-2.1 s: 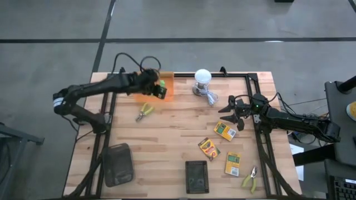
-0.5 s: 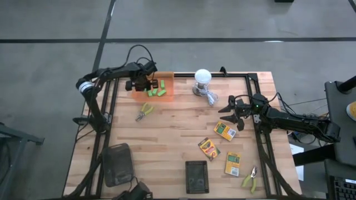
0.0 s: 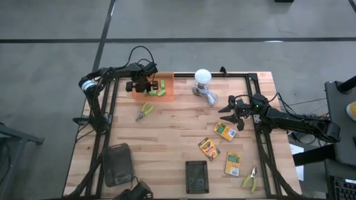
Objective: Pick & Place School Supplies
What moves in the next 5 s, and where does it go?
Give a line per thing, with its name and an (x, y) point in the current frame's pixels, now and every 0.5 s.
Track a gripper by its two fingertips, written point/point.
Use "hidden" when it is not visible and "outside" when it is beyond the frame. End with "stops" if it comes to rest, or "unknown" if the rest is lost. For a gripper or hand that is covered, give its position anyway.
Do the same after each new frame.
robot's left gripper: (143, 92)/(146, 92) (142, 92)/(148, 91) (142, 92)/(149, 92) (142, 85)/(150, 84) (149, 68)/(156, 69) (159, 73)/(164, 77) (171, 93)/(173, 100) (171, 101)/(172, 107) (170, 100)/(171, 107) (163, 99)/(166, 104) (148, 99)/(154, 102)

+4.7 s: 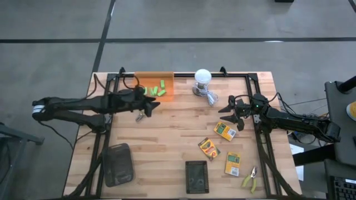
green-handled pliers: (145, 112) (145, 112) (145, 112) (145, 112) (145, 112) (145, 113) (145, 113) (145, 113) (145, 111) (142, 106) (136, 106)
robot's left gripper: (156, 99)/(160, 103) (147, 101)/(153, 105) (145, 105)/(151, 109) (147, 109)/(153, 113) (147, 109)/(152, 114) (147, 110)/(151, 113) (149, 111)/(151, 112) (150, 111)/(151, 112) (150, 108)/(152, 109) (147, 100)/(148, 101) (138, 100)/(140, 100)

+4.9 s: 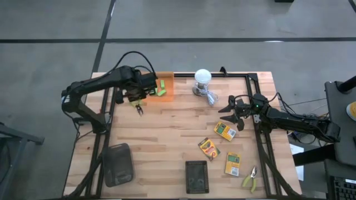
green-handled pliers: (136, 103) (134, 116) (127, 134) (120, 149) hidden (121, 164) stops
robot's left gripper: (138, 99)/(140, 98) (138, 112)/(140, 111) (135, 130)/(137, 131) (121, 148)/(123, 149) (121, 156)/(123, 156) (124, 158)/(126, 159) (126, 159)/(128, 159) (124, 158)/(130, 160) (125, 159)/(131, 160) (122, 160)/(128, 162) (127, 150)/(133, 153)

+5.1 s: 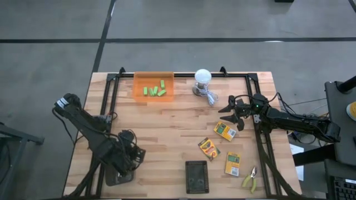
robot's left gripper: (131, 148)/(138, 150) (150, 137)/(155, 141) (168, 131)/(173, 135) (168, 118)/(173, 124) (170, 116)/(175, 122) (171, 118)/(175, 124) (170, 113)/(174, 120) (170, 112)/(174, 119) (168, 108)/(172, 115) stops
robot's right gripper: (220, 118)/(218, 112) (220, 118)/(218, 112) (220, 118)/(218, 112) (220, 118)/(218, 112) (220, 118)/(218, 112) (219, 112)/(218, 110) (218, 111)/(218, 110) (226, 122)/(228, 121) (225, 145)/(227, 145) (233, 159)/(237, 159) (225, 173)/(228, 170)

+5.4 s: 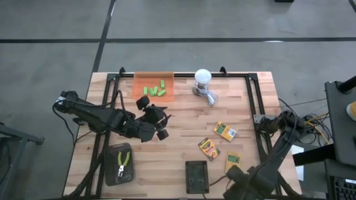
robot's right gripper: (236, 190)/(239, 187) (242, 180)/(245, 179) (248, 183)/(252, 182) (248, 185)/(252, 184) (248, 187)/(251, 186) (242, 185)/(245, 184) (241, 186)/(245, 184) (236, 187)/(242, 184) (234, 187)/(242, 184) (231, 188)/(239, 186) (236, 187)/(245, 185)

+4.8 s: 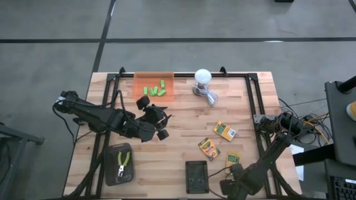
yellow crayon box: (233, 164) (233, 164) (233, 164) (233, 164) (233, 164) (233, 164) (231, 162) (229, 157) stops
robot's right gripper: (233, 188)/(242, 186) (238, 185)/(246, 184) (241, 185)/(249, 183) (239, 187)/(246, 185) (236, 185)/(244, 183) (234, 181)/(242, 180) (228, 177)/(236, 175) (225, 172)/(232, 170) (231, 170)/(238, 165) (239, 177)/(245, 171) (238, 177)/(244, 171)

